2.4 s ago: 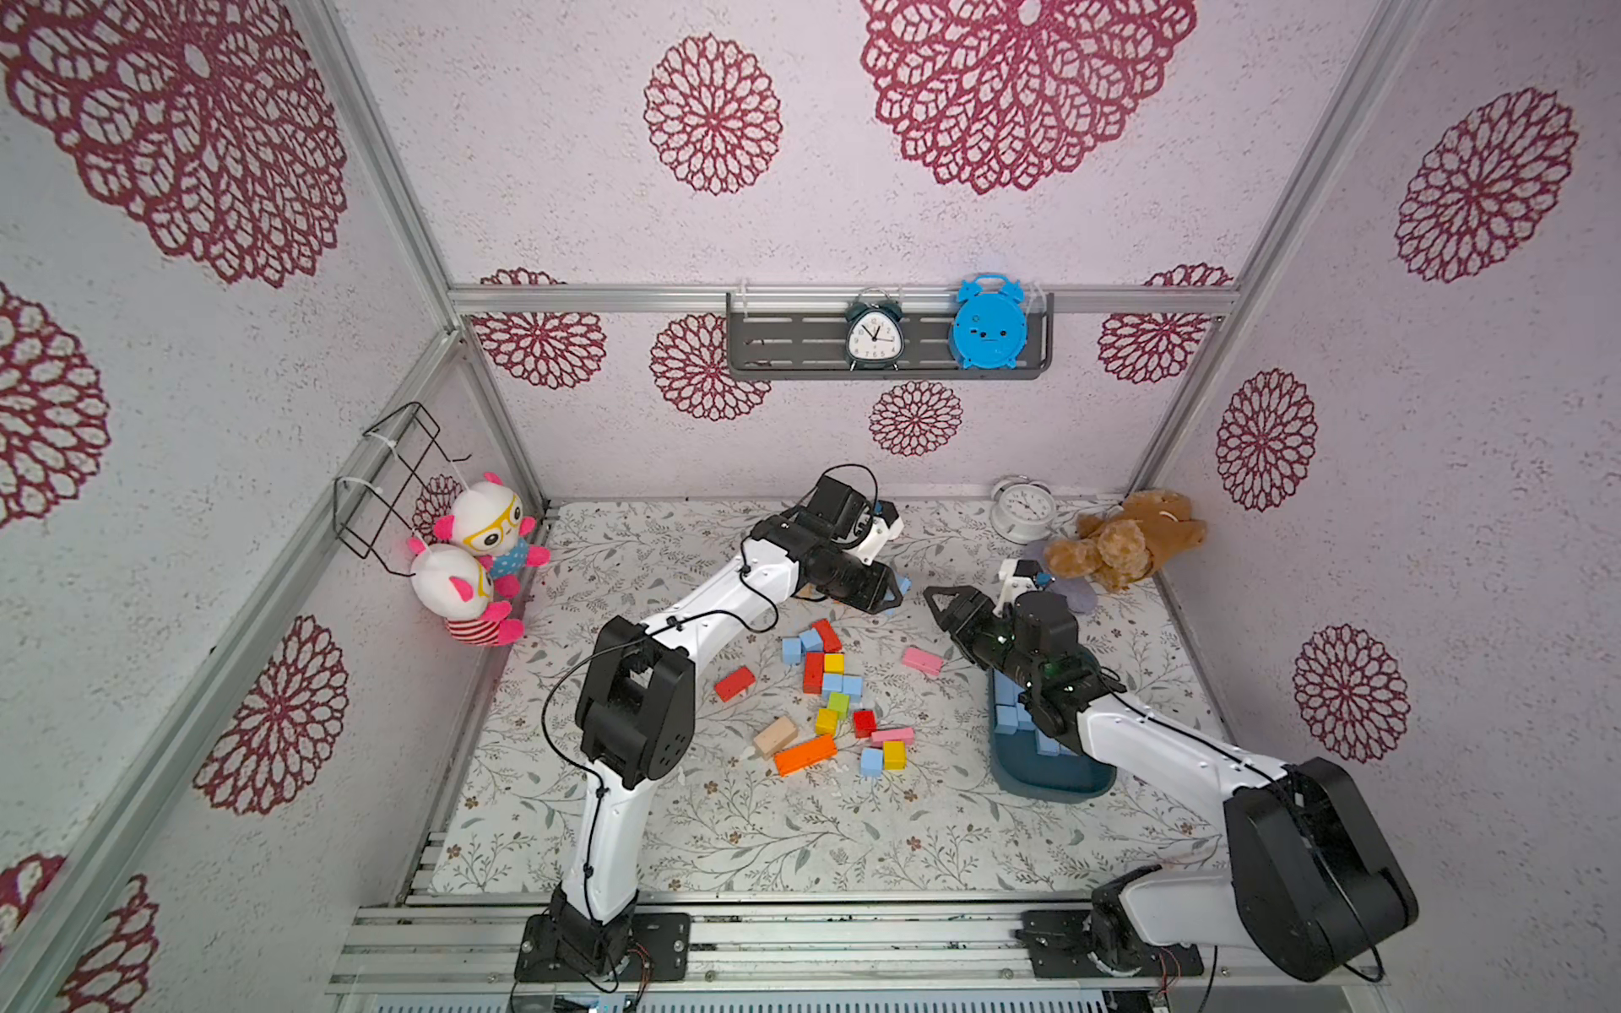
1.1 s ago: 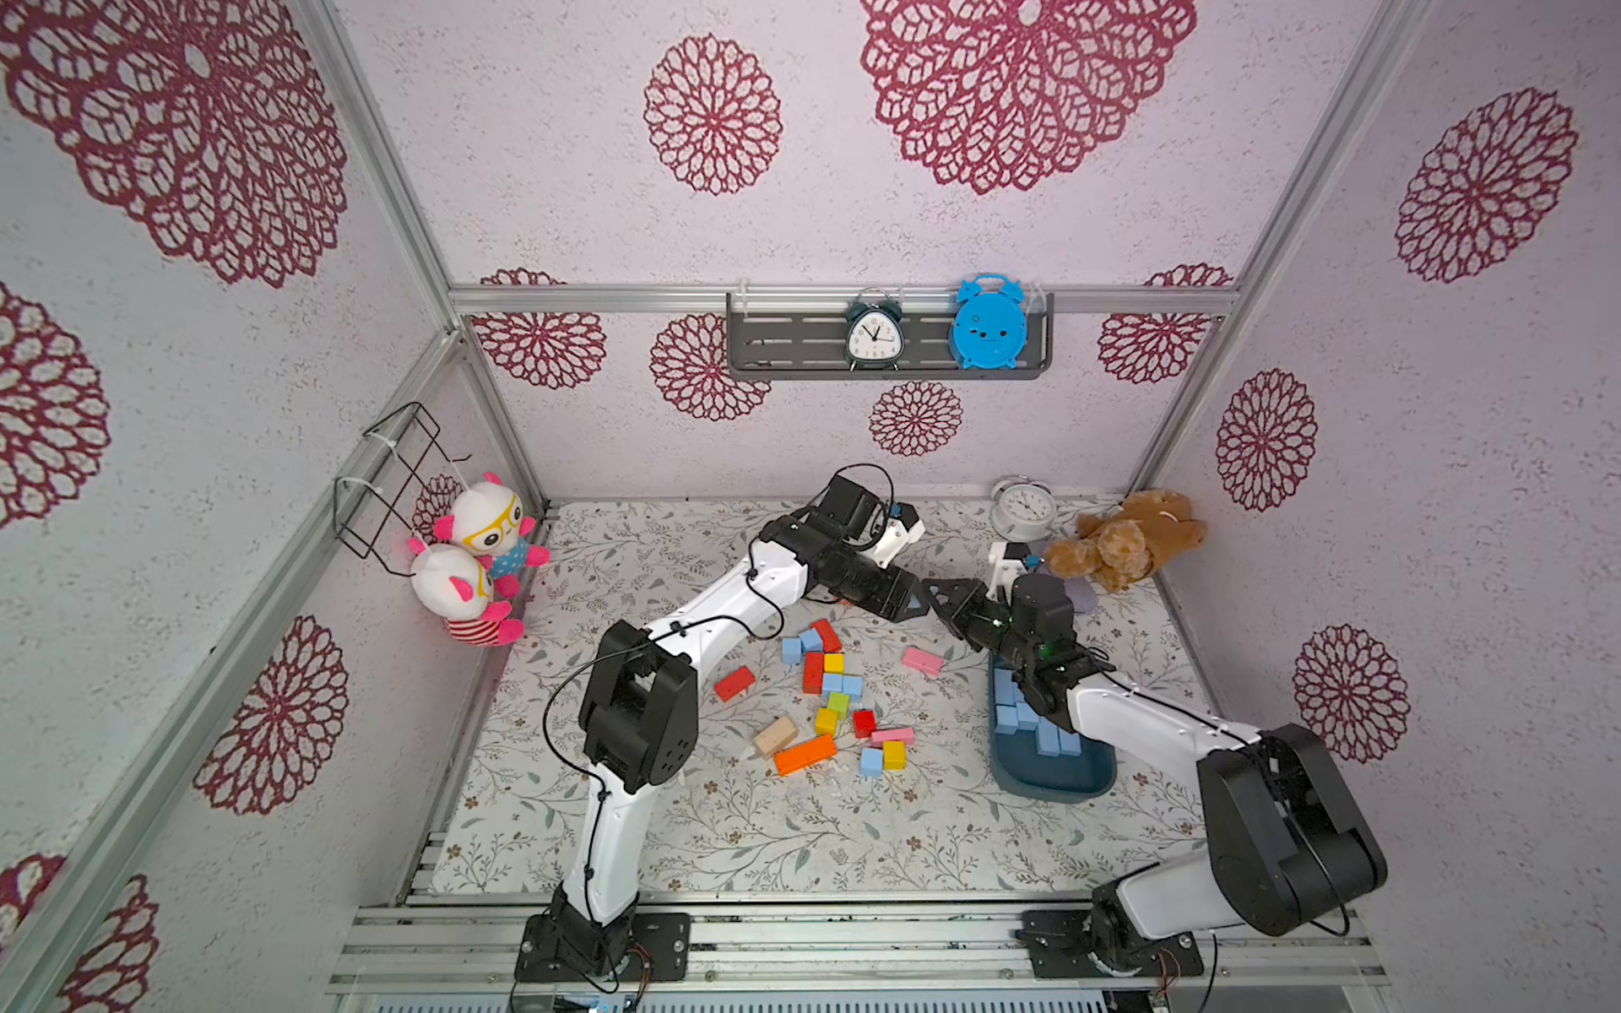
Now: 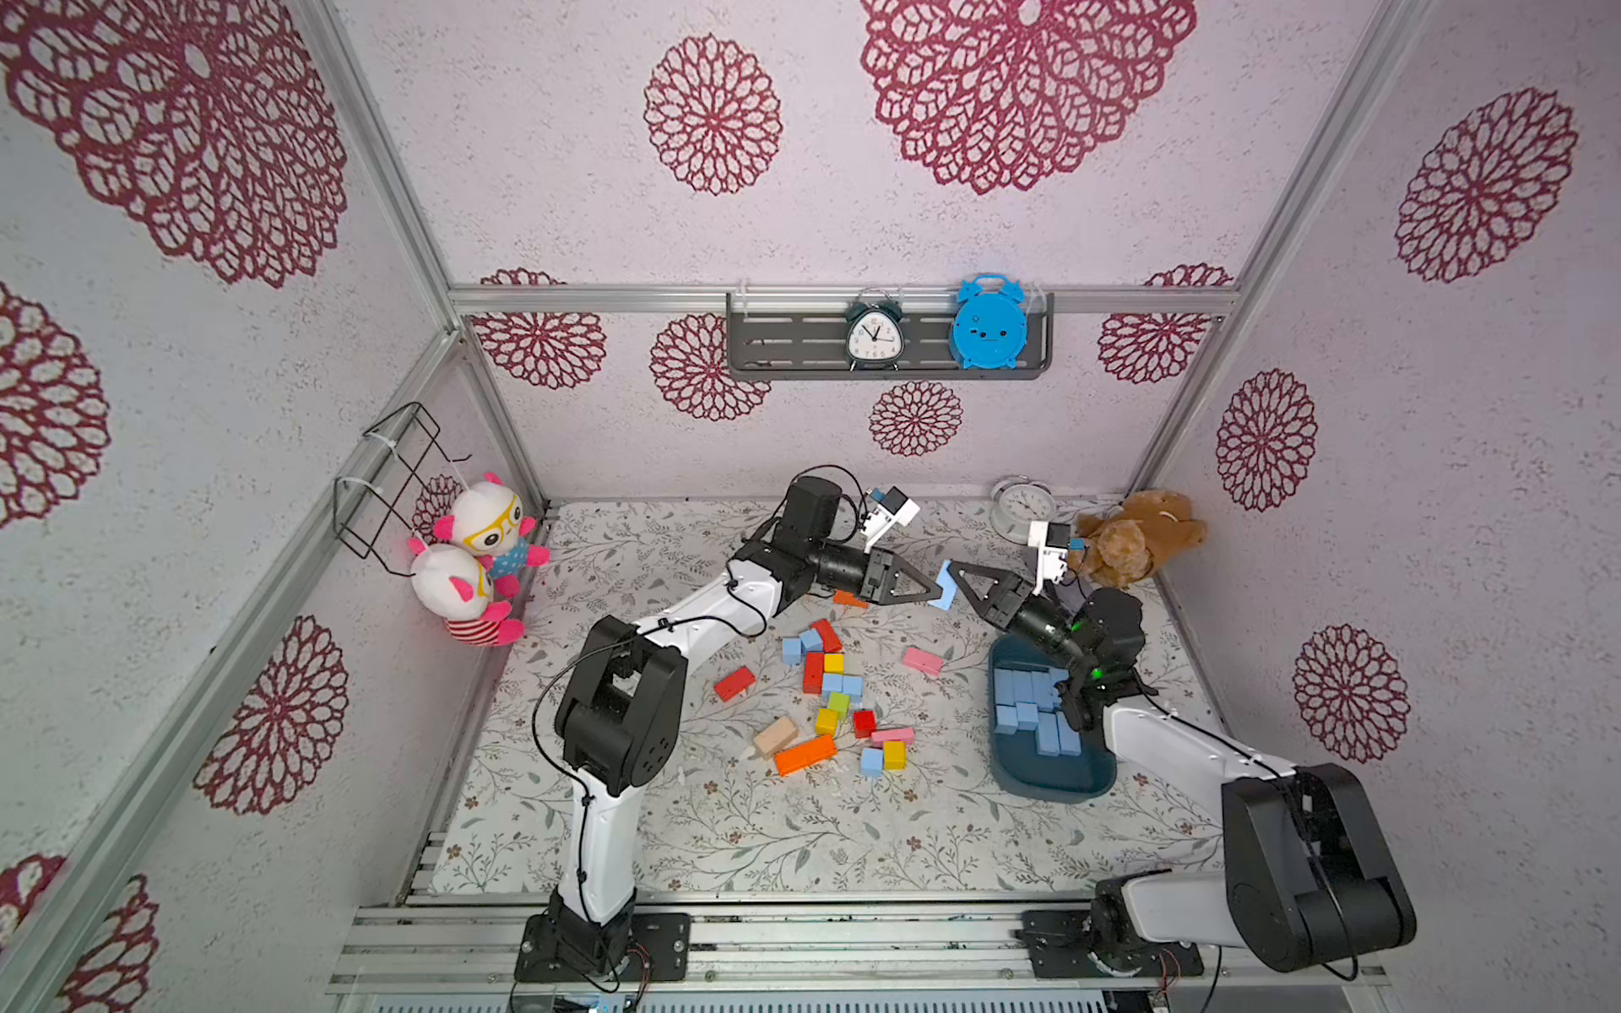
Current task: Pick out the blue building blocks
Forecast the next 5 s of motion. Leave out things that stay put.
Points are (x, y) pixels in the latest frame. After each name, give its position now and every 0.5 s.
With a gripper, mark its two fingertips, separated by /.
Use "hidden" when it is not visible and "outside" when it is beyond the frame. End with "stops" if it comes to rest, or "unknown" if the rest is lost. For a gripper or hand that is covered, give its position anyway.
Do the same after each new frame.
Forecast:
long light blue block: (945, 585) (948, 578) (978, 592) (1028, 677) (1041, 718) (1035, 741) (1017, 745) stops
robot's left gripper: (937, 593)/(939, 593) (942, 582)/(945, 581) (916, 601)/(939, 594) (856, 636)/(892, 626) (850, 635)/(888, 628) (849, 636)/(888, 629) (851, 630)/(889, 624) (849, 629)/(888, 624) (850, 629)/(889, 624) (851, 630)/(890, 626) (832, 627)/(872, 624)
robot's right gripper: (949, 565)/(952, 567) (952, 569)/(956, 571) (972, 582)/(977, 584) (1034, 673)/(1040, 678) (1047, 723)/(1055, 729) (1036, 738)/(1044, 744) (1012, 741)/(1019, 747) (1003, 731)/(1013, 739) (1009, 736)/(1027, 749) (1002, 722)/(1018, 734) (1011, 716)/(1030, 729)

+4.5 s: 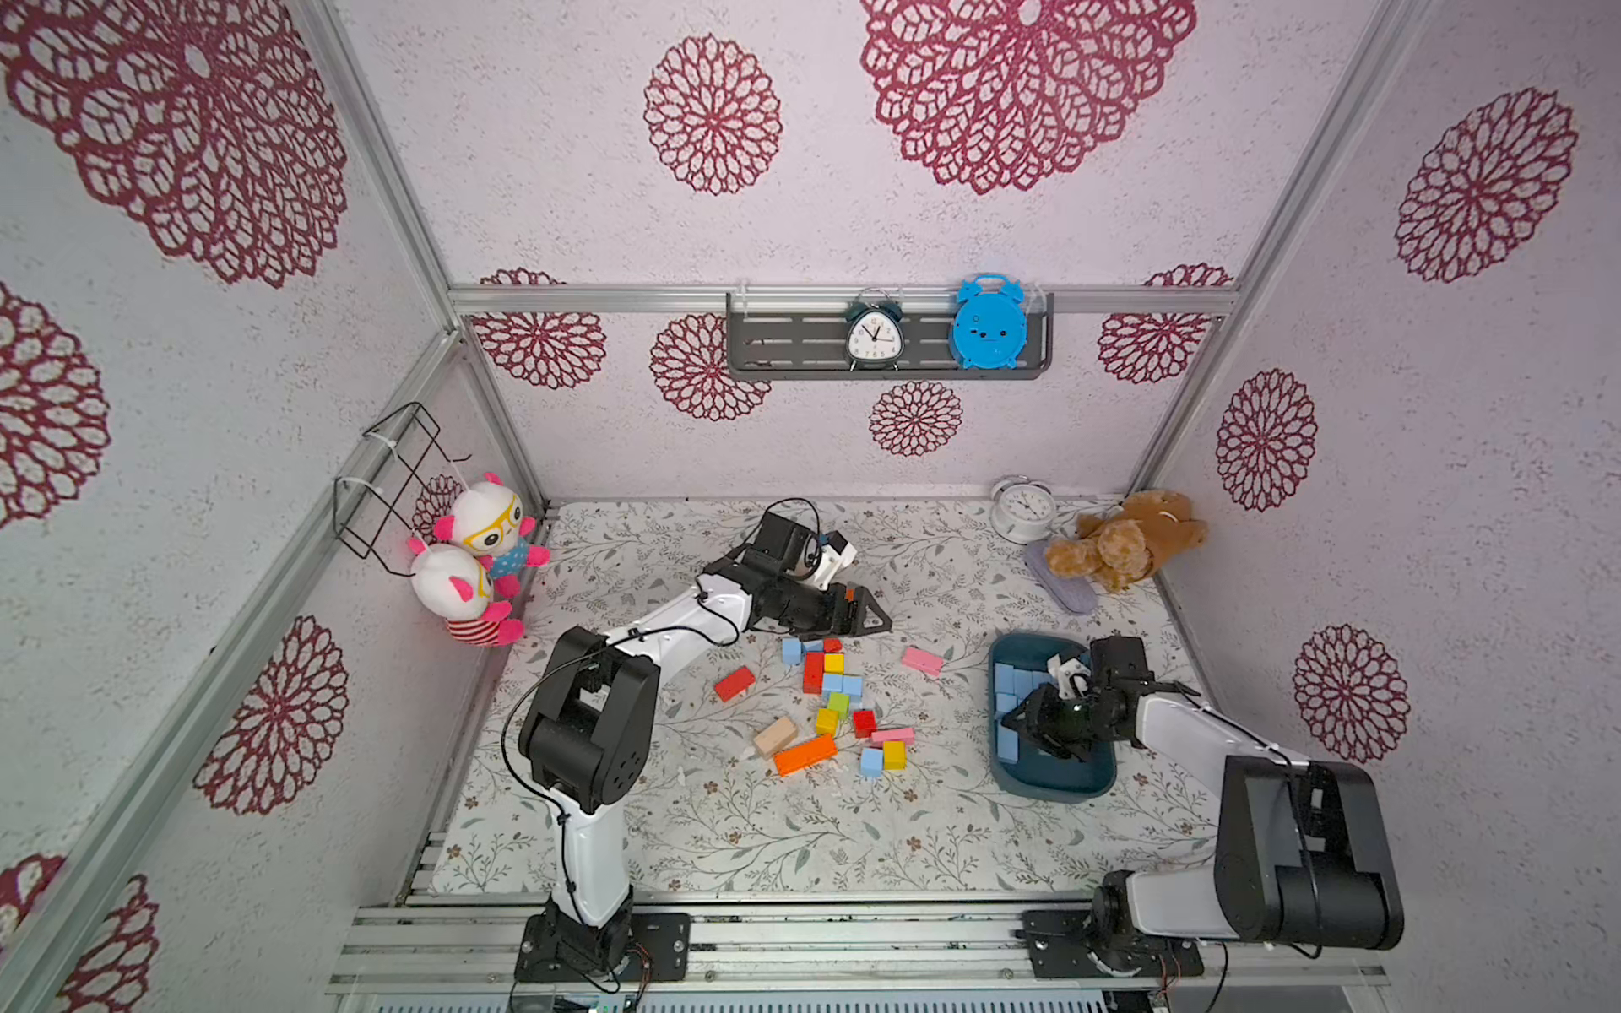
light blue cube: (810, 641) (810, 641) (810, 641) hidden hidden (810, 641) hidden hidden hidden hidden (1028, 742)
robot's left gripper: (851, 630)/(890, 626) (825, 625)/(866, 622) (688, 637)/(733, 614) (672, 635)/(716, 611) (671, 635)/(714, 610) (671, 636)/(715, 611) (738, 626)/(782, 611) (845, 629)/(890, 631) (852, 645)/(898, 649) stops
robot's right gripper: (1002, 722)/(1017, 734) (1013, 710)/(1033, 723) (924, 667)/(949, 671) (809, 647)/(833, 643) (801, 637)/(826, 631) (800, 629)/(815, 625) (857, 628)/(874, 625) (1039, 694)/(1060, 701) (1039, 723)/(1059, 731) (1030, 726)/(1049, 734) (1020, 728)/(1041, 736)

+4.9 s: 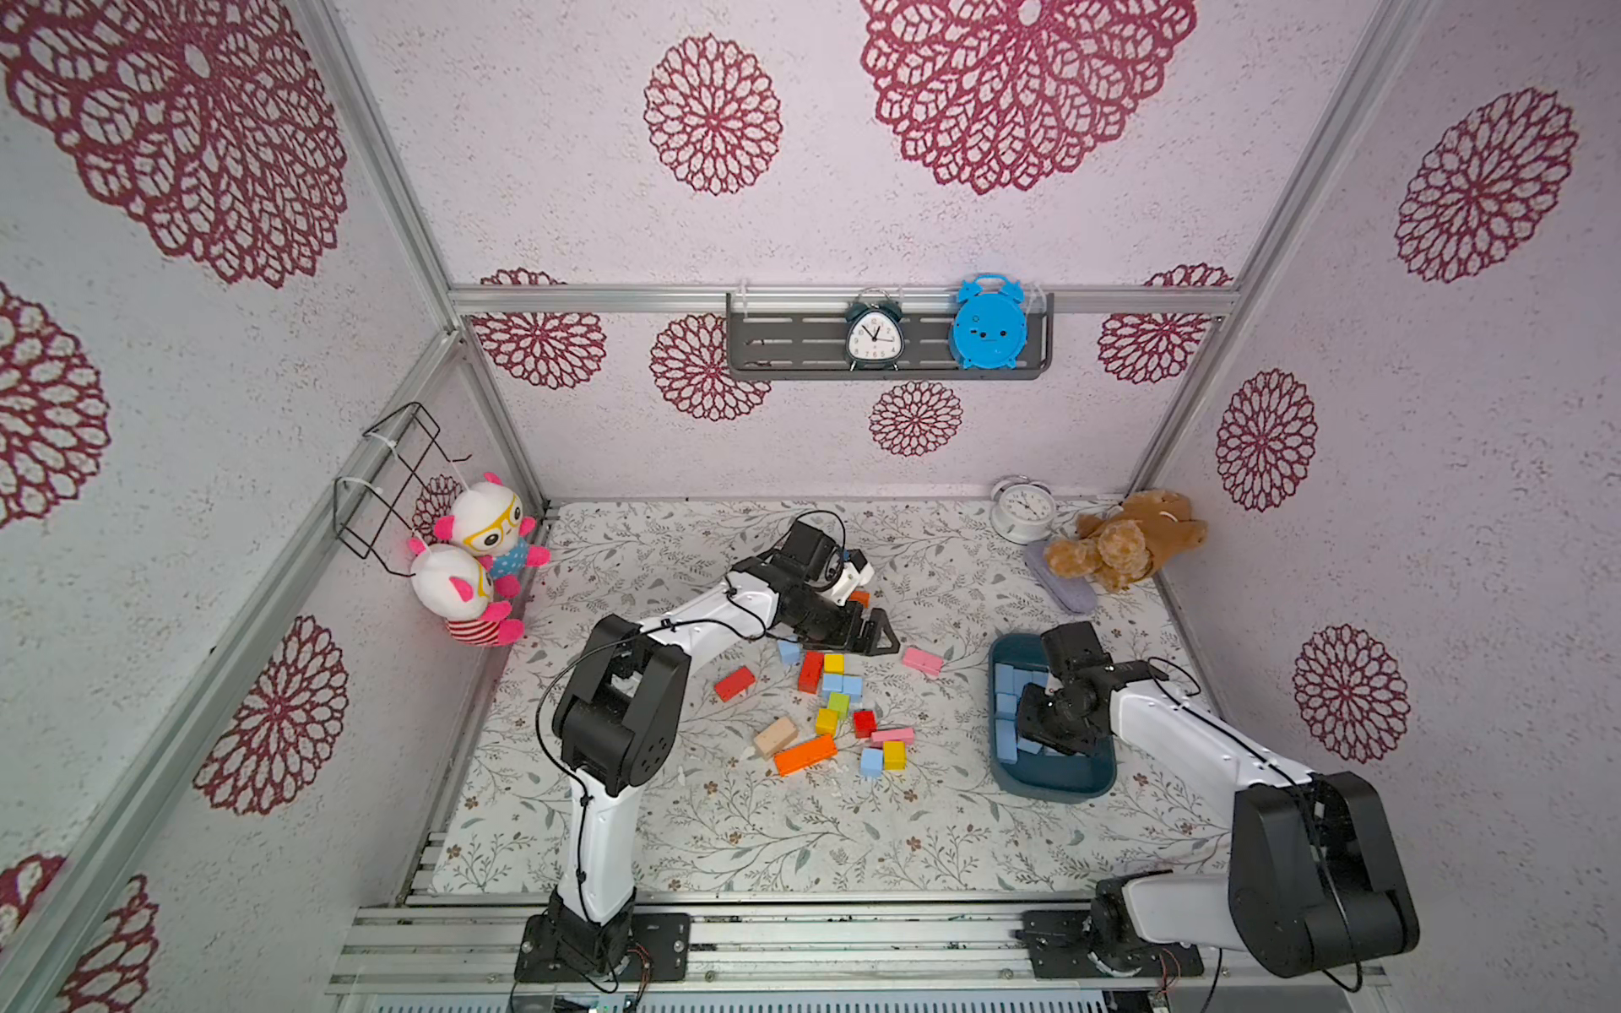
light blue cube: (788, 648) (788, 648) (788, 648) (788, 648) (788, 648) (791, 644) (810, 625) (837, 612) (851, 610) (856, 614) (898, 632)
robot's left gripper: (851, 645)/(897, 648) (800, 613)/(845, 621) (745, 623)/(764, 669) (763, 623)/(775, 668) (778, 642)/(785, 675) (787, 640)/(792, 661) (802, 625)/(803, 643) (845, 609)/(844, 630) (854, 606)/(853, 627) (859, 598)/(858, 627) (855, 583)/(856, 645)
robot's right gripper: (1022, 729)/(1041, 736) (1020, 704)/(1048, 715) (1008, 668)/(1034, 679) (1001, 677)/(1025, 686) (1004, 675)/(1026, 685) (995, 678)/(1017, 687) (932, 649)/(954, 662) (865, 611)/(883, 623) (855, 608)/(869, 619) (852, 609)/(861, 615) (886, 623)/(898, 629)

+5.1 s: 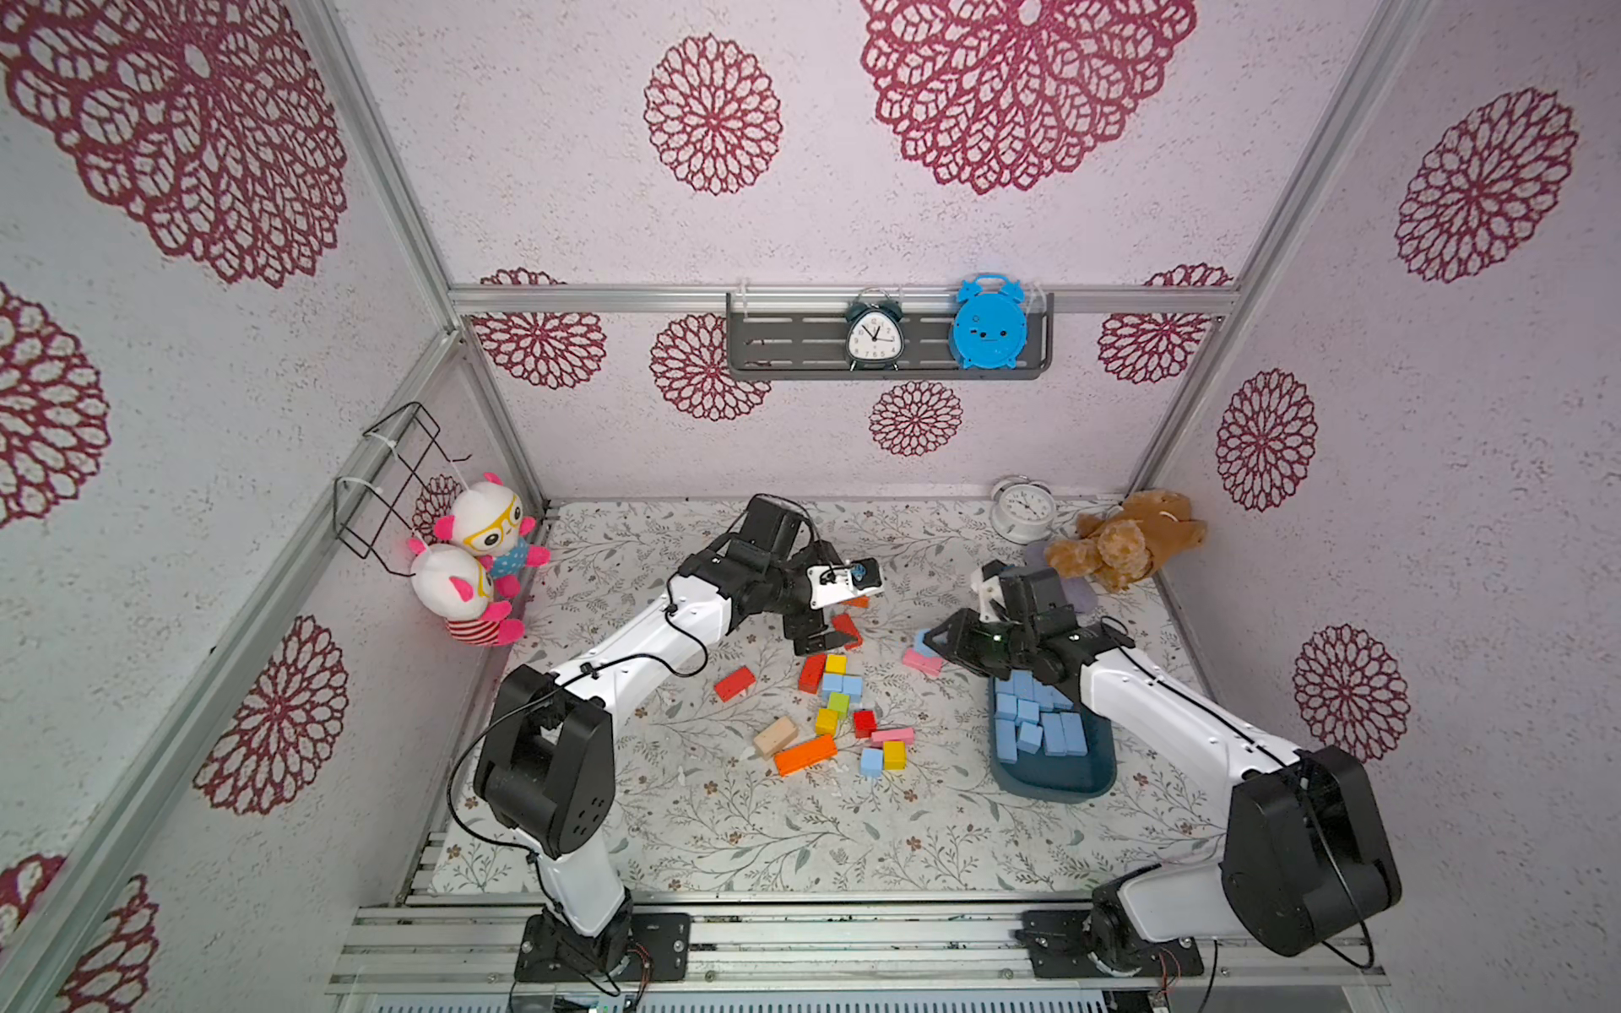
long light blue block: (1006, 739) (1059, 755) (1059, 755) (1059, 755) (1059, 755) (1059, 755) (1059, 755) (1016, 745) (978, 727) stops
light blue cube: (1028, 737) (1082, 750) (1082, 750) hidden (1082, 750) (1082, 750) (1082, 750) (1038, 737) (1000, 722) stops
light blue cube: (929, 643) (1033, 732) (1078, 749) (1087, 776) (1091, 776) (1092, 775) (1092, 775) (1046, 765) (1003, 747) stops
dark teal bin: (1051, 717) (1104, 732) (1104, 730) (1104, 729) (1104, 729) (1104, 729) (1104, 729) (1061, 722) (1018, 707) stops
robot's left gripper: (845, 574)/(854, 639) (831, 598)/(861, 641) (836, 603)/(877, 629) (834, 616)/(878, 634) (836, 613)/(879, 630) (807, 625)/(852, 637) (798, 616)/(843, 630) (813, 632)/(843, 670) (801, 673)/(807, 698) (798, 683)/(804, 710) (815, 671)/(822, 708)
robot's right gripper: (926, 639)/(941, 646) (1026, 719)/(1046, 725) (1083, 721)/(1105, 731) (1080, 771)/(1102, 780) (1075, 759)/(1112, 772) (1055, 686)/(1089, 704) (1026, 692)/(1056, 708) (976, 683)/(1002, 693) (951, 645)/(978, 652) (972, 658)/(1000, 667) (976, 659)/(1005, 667)

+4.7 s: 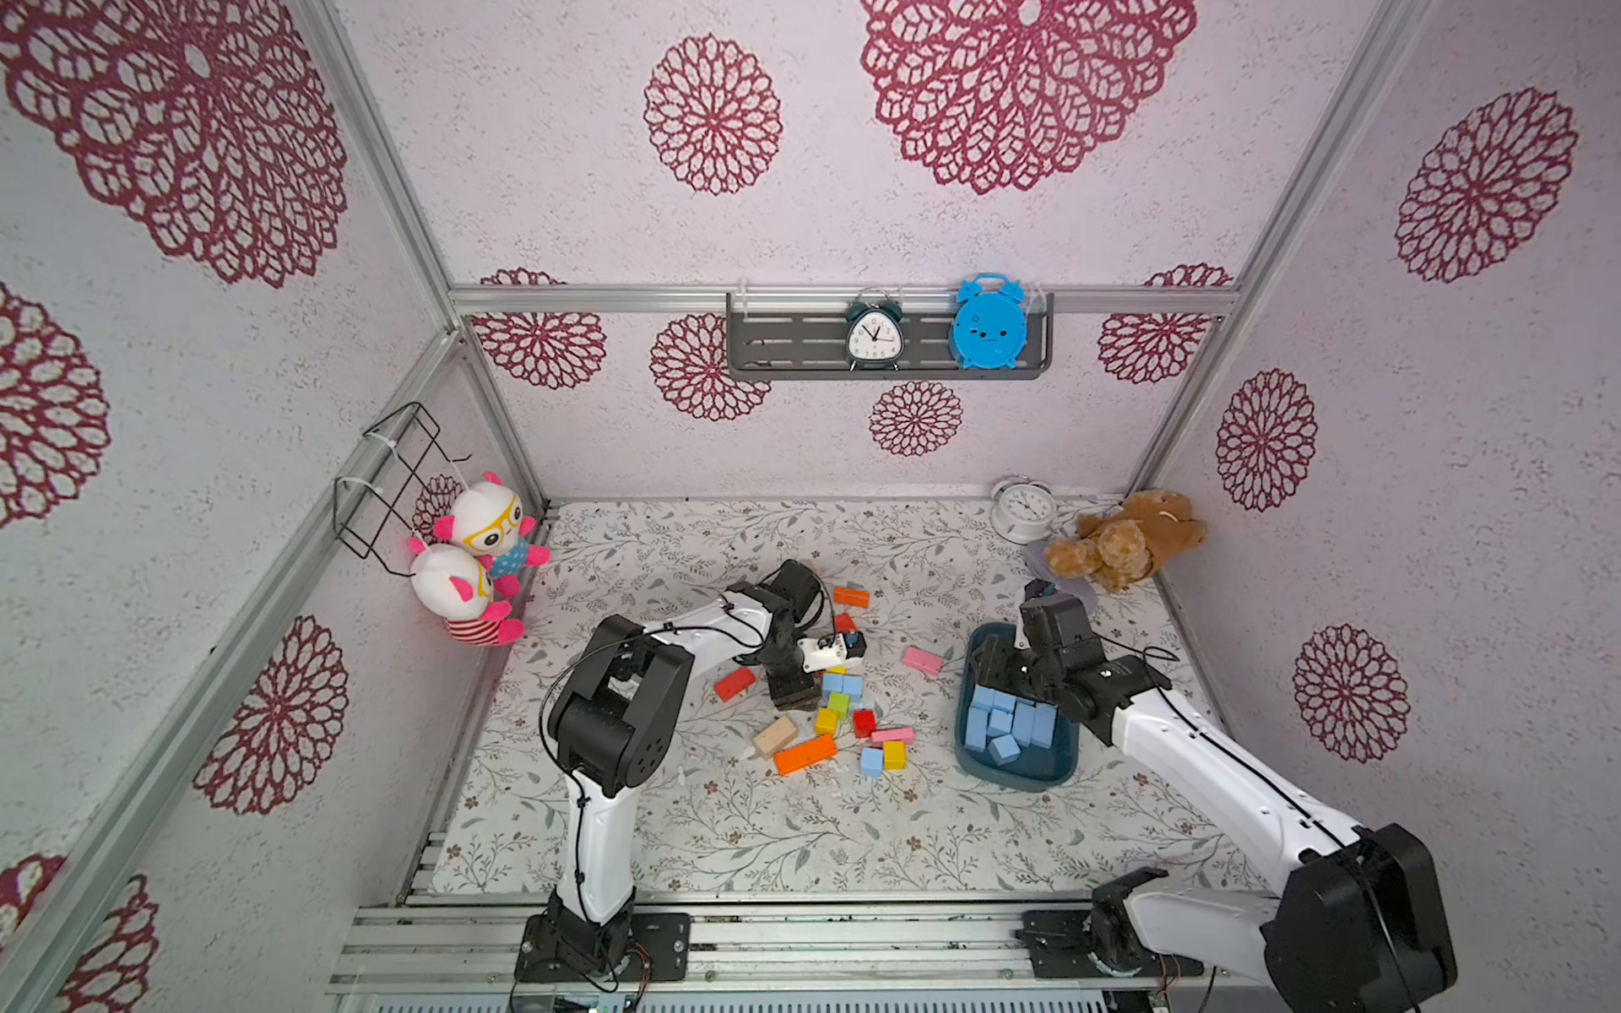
light blue cube: (833, 684) hidden hidden hidden (843, 635) (852, 630) (861, 626) (866, 623) hidden hidden hidden
robot's left gripper: (805, 678)/(812, 710) (823, 666)/(829, 704) (832, 673)/(835, 695) (814, 652)/(815, 671) (848, 619)/(848, 640) (866, 613)/(865, 634) (871, 611)/(870, 632) (875, 582)/(879, 639) (836, 569)/(863, 619) (801, 571)/(841, 603) (796, 578)/(838, 604)
robot's right gripper: (974, 657)/(1002, 666) (978, 659)/(1006, 668) (981, 661)/(1009, 670) (949, 635)/(973, 645) (889, 622)/(905, 637) (861, 608)/(873, 621) (858, 611)/(867, 621) (883, 620)/(893, 627) (1010, 702)/(1028, 712) (997, 659)/(1016, 667) (983, 645)/(1007, 655)

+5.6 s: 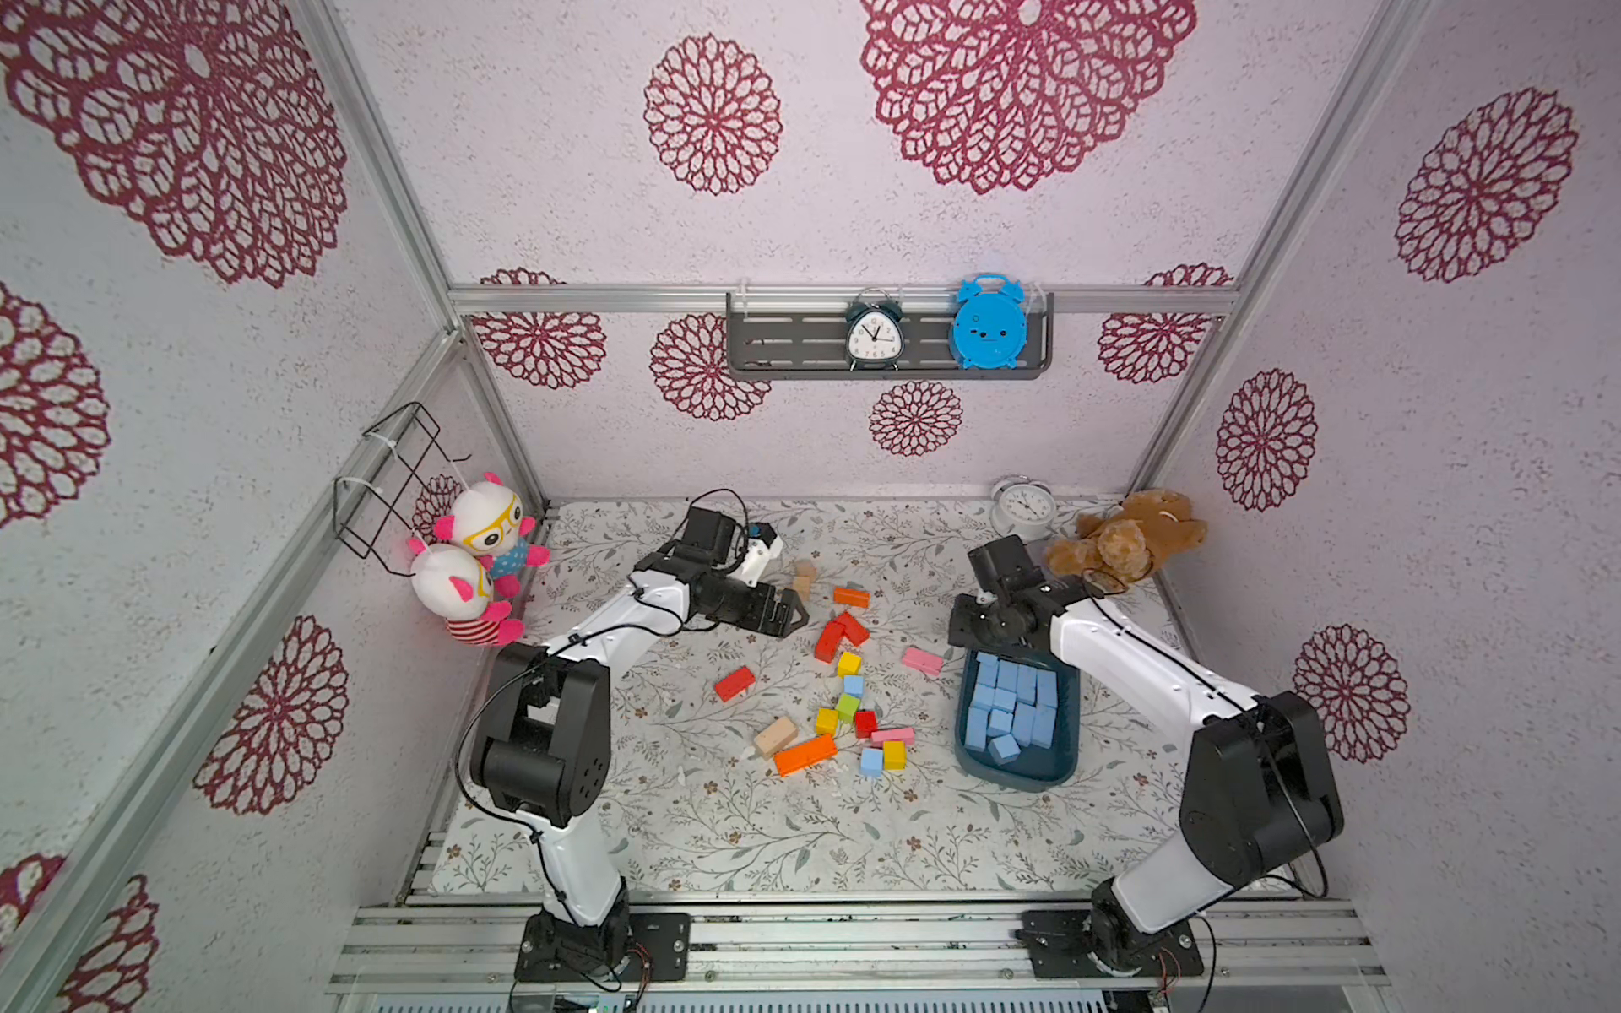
light blue cube: (854, 684) (854, 684) (854, 684) (872, 675) hidden hidden hidden hidden (1013, 659) (999, 653) (988, 648)
dark teal bin: (1018, 707) (1018, 707) (1018, 707) (1018, 707) (1018, 707) (1018, 707) (1018, 707) (1018, 707) (1013, 704) (999, 697) (988, 691)
robot's left gripper: (758, 609)/(805, 619) (704, 630)/(754, 630) (701, 627)/(751, 627) (704, 626)/(754, 625) (725, 631)/(774, 632) (726, 632)/(774, 633) (727, 632)/(776, 633) (746, 635)/(793, 637) (847, 698)/(870, 741) (850, 733)/(856, 783) (866, 737)/(867, 778)
robot's right gripper: (950, 630)/(979, 637) (866, 667)/(896, 669) (842, 672)/(872, 673) (847, 676)/(866, 676) (1002, 630)/(1023, 637) (1019, 652)/(1039, 659) (1018, 630)/(1048, 641) (1086, 668)/(1121, 694) (1036, 676)/(1062, 699) (1023, 655)/(1050, 675) (1026, 654)/(1052, 673)

